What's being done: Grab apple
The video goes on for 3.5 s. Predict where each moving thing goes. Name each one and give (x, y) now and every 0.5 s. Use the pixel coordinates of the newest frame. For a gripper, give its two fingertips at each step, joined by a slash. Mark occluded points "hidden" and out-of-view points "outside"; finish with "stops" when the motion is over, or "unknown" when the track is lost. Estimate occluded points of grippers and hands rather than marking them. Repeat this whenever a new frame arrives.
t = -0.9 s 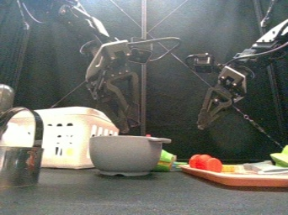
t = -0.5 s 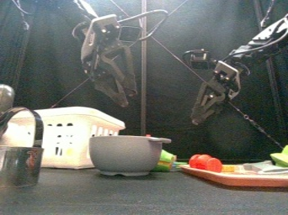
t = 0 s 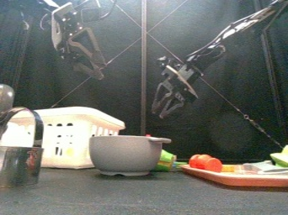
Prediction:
left gripper: (104, 66)/(101, 79) (92, 75)/(91, 87) (86, 66)/(86, 81) (85, 68)/(85, 83) (84, 69)/(84, 84) (83, 71)/(83, 85) stops
right gripper: (153, 113)/(162, 118) (151, 130)/(162, 132) (149, 140)/(161, 143) (149, 150)/(161, 152) (148, 155)/(160, 157) (149, 157)/(161, 159) (149, 159)/(160, 161) (148, 160)/(158, 161)

